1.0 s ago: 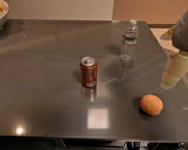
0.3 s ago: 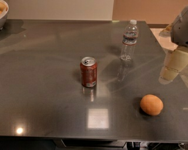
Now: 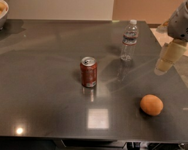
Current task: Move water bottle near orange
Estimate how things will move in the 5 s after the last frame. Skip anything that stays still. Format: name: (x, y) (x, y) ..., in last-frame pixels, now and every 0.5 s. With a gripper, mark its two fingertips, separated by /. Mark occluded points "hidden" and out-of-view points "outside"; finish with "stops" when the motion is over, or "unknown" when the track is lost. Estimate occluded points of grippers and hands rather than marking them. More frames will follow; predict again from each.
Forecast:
clear plastic water bottle: (129, 41) (129, 41) (129, 41) (129, 41) (129, 41) (129, 41) (129, 41) (129, 41) (130, 41) (132, 41) (136, 41)
robot gripper: (158, 73)/(157, 30) (151, 60)/(157, 23) (145, 50)/(157, 18) (140, 45)/(154, 22) (134, 42)/(148, 25) (131, 42)/(142, 27) (127, 42)/(139, 28) (126, 42)/(135, 31) (127, 41)/(132, 34) (130, 41)/(133, 35) (134, 41)/(137, 35)

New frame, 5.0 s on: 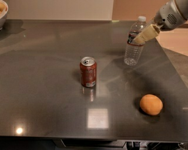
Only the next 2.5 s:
clear plastic water bottle: (136, 41) (141, 48) (145, 57) (146, 66) (147, 70) (147, 70)
robot gripper: (134, 41)/(137, 35) (140, 49)/(142, 40) (144, 59)/(145, 49) (145, 68)/(146, 57) (145, 73)/(147, 62) (146, 73)/(148, 62)

